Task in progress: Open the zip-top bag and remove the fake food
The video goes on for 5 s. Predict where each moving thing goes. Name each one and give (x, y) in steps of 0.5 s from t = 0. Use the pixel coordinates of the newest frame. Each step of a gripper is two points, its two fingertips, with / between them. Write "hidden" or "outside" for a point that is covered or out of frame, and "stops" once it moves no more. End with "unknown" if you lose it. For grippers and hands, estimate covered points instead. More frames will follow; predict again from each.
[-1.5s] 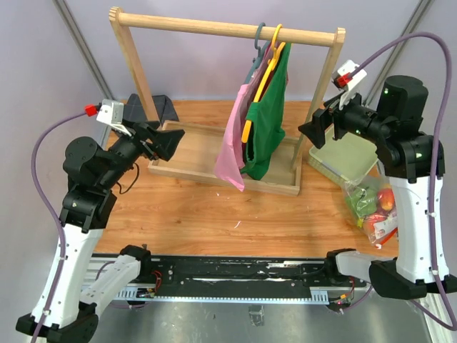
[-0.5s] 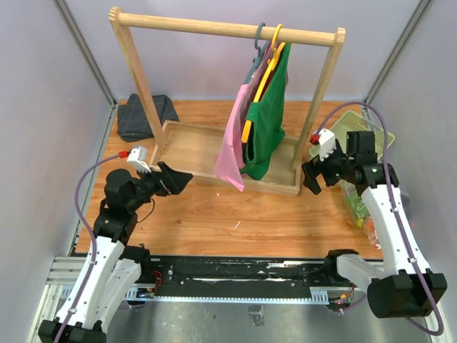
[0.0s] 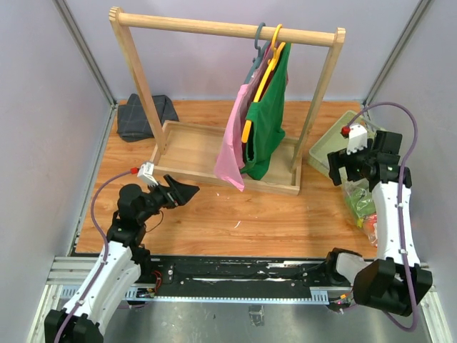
clear zip-top bag of fake food: (372, 210) (372, 210) (372, 210) (372, 210) (360, 208) (303, 206) (260, 209) (259, 216) (259, 217) (260, 219) (243, 213)
robot's left gripper: (185, 190)/(198, 187) (186, 183)/(197, 181) (187, 184)/(196, 184) (187, 184)/(197, 184) (188, 185)/(197, 186) (188, 182)/(198, 187) (205, 187)/(213, 198) (220, 193)/(229, 219) (233, 203)/(236, 220) (232, 215)/(232, 215) (221, 194)/(221, 194)
robot's right gripper: (331, 174)/(356, 165) (361, 202)/(389, 192) (352, 210)/(375, 198) (354, 210)/(371, 200) (354, 203)/(355, 203) (302, 191)/(302, 190) (255, 203)/(255, 202) (253, 211)/(253, 210) (253, 212)/(252, 211) (257, 220)/(252, 208) (272, 219)/(262, 195)

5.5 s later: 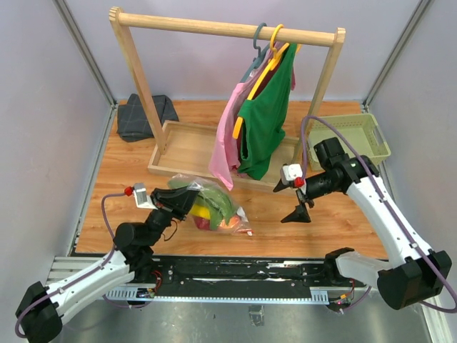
clear zip-top bag of fake food: (211, 206) (217, 208) (219, 208) (219, 208) (217, 207) (216, 206) (213, 204) (208, 202) (207, 199) (210, 198) (219, 196)
robot's left gripper: (200, 185)/(200, 185) (203, 185)/(203, 185) (200, 183)/(200, 183) (199, 182)/(199, 182) (197, 181)/(197, 181) (195, 179)/(195, 179) (189, 175)/(189, 175) (184, 173)/(184, 173) (184, 173)/(184, 173) (185, 174)/(186, 174) (189, 178)/(199, 185)
robot's right gripper: (281, 221)/(274, 192) (280, 226)/(270, 198) (277, 223)/(268, 195) (273, 223)/(264, 195) (270, 222)/(262, 195) (261, 225)/(253, 199) (240, 224)/(236, 204) (232, 215)/(232, 203) (235, 205)/(236, 204) (239, 201)/(239, 200) (247, 196)/(247, 195)

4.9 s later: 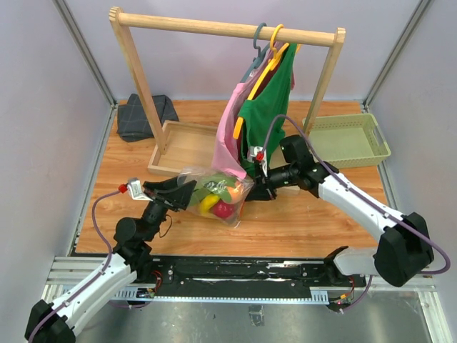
clear zip-top bag of fake food: (216, 196) (231, 195) (240, 190) (254, 193) (264, 195) (266, 197) (256, 197) (244, 195) (242, 195) (244, 199) (253, 209)
robot's left gripper: (186, 175)/(195, 180) (203, 182)/(213, 197) (201, 172)/(215, 191) (204, 174)/(220, 196) (241, 171)/(254, 199) (260, 183)/(261, 184) (242, 182)/(242, 182) (225, 187)/(225, 187) (225, 187)/(225, 187) (218, 188)/(218, 188) (211, 193)/(217, 198)
robot's right gripper: (245, 198)/(245, 196) (257, 198)/(256, 195) (267, 188)/(267, 186) (271, 186)/(270, 184) (268, 190)/(267, 188) (268, 195)/(267, 192) (273, 204)/(268, 178) (264, 200)/(263, 183) (259, 194)/(259, 189) (260, 194)/(259, 193) (265, 193)/(265, 192)

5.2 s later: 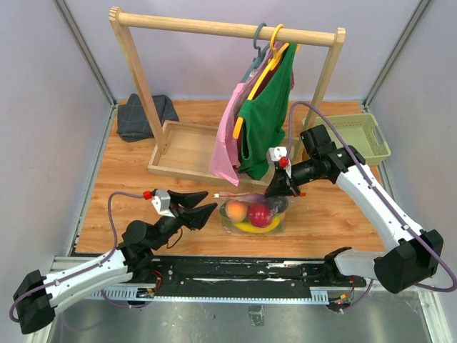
robot's left gripper: (208, 192)/(217, 202) (213, 192)/(223, 211) (220, 198)/(225, 212) (222, 202)/(224, 208) (224, 203)/(225, 205) (226, 202)/(226, 202) (226, 199)/(226, 199) (227, 198)/(227, 198) (227, 198)/(227, 198) (227, 198)/(227, 198) (222, 196)/(222, 196)
robot's right gripper: (265, 195)/(264, 194) (265, 199)/(265, 198) (266, 199)/(265, 199) (266, 200)/(266, 200) (266, 201)/(265, 199) (263, 199)/(260, 187) (238, 194)/(233, 178) (226, 202)/(221, 187) (222, 203)/(220, 194) (221, 199)/(220, 197) (224, 195)/(223, 193)

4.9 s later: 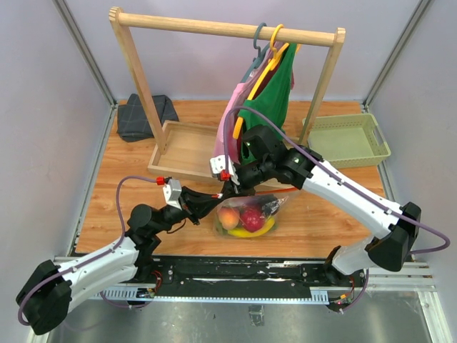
clear zip-top bag of fake food: (250, 214) (248, 213) (247, 211) (245, 209) (243, 207) stops
robot's left gripper: (222, 197)/(222, 197) (220, 195)/(220, 195) (219, 193)/(219, 193) (218, 190)/(218, 190) (215, 188)/(215, 188) (211, 185)/(211, 185) (209, 183)/(209, 183) (208, 182)/(208, 182) (211, 183)/(211, 183) (217, 186)/(217, 186) (218, 186)/(218, 186)
robot's right gripper: (222, 197)/(222, 194) (236, 192)/(235, 190) (253, 189)/(253, 187) (263, 186)/(262, 184) (271, 184)/(270, 182) (276, 183)/(276, 181) (281, 182)/(281, 180) (286, 181)/(286, 179) (280, 190)/(279, 169) (257, 186)/(257, 168) (251, 188)/(251, 171)

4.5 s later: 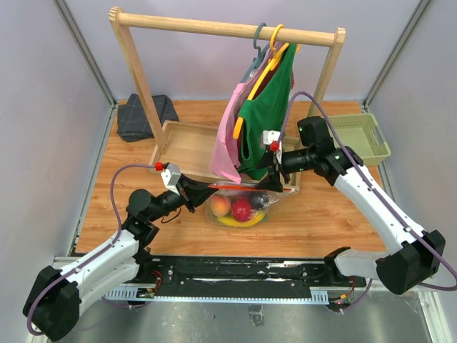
clear zip-top bag of fake food: (241, 204) (241, 204) (241, 204) (241, 204) (241, 204) (241, 204) (241, 204) (241, 205) (241, 207) (240, 208) (226, 202)
robot's left gripper: (218, 186)/(218, 186) (218, 186)/(218, 186) (218, 186)/(218, 186) (208, 175)/(217, 188) (193, 114)/(200, 109) (202, 100)/(213, 84) (203, 144)/(215, 143) (217, 187)/(221, 184) (226, 203)/(234, 193) (228, 197)/(228, 196) (213, 177)/(213, 177)
robot's right gripper: (255, 187)/(255, 168) (251, 187)/(251, 171) (251, 183)/(251, 173) (249, 182)/(249, 181) (247, 185)/(247, 184) (246, 191)/(246, 190) (246, 190)/(246, 190) (245, 188)/(245, 188) (237, 192)/(237, 191) stops

